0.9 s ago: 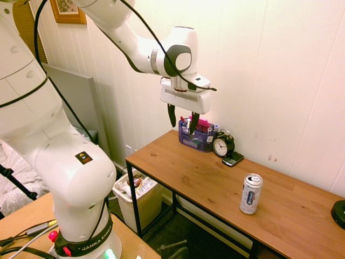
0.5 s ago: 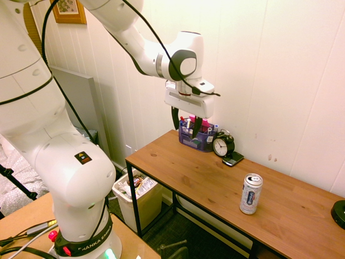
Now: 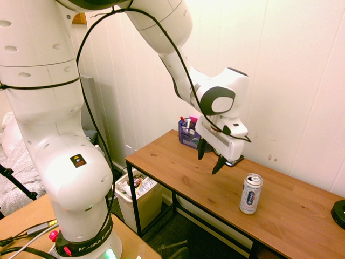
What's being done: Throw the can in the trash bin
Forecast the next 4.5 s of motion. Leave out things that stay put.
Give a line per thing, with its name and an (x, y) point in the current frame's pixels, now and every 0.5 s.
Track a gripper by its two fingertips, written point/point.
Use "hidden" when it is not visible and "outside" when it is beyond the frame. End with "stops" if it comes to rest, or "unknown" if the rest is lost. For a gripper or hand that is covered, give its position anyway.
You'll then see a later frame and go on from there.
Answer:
silver drink can: (251, 194) (251, 194) (250, 193) (250, 192) (240, 180) (224, 159) (207, 138) (184, 125) (157, 117) (130, 109)
gripper: (214, 170)/(201, 157) (229, 197)/(219, 180) (255, 203)/(249, 185) (251, 197)/(246, 181) (250, 198)/(246, 184) (249, 189)/(246, 180) (221, 156)/(215, 148) (164, 101)/(156, 97) (136, 91)/(128, 90) (128, 104)/(120, 104)

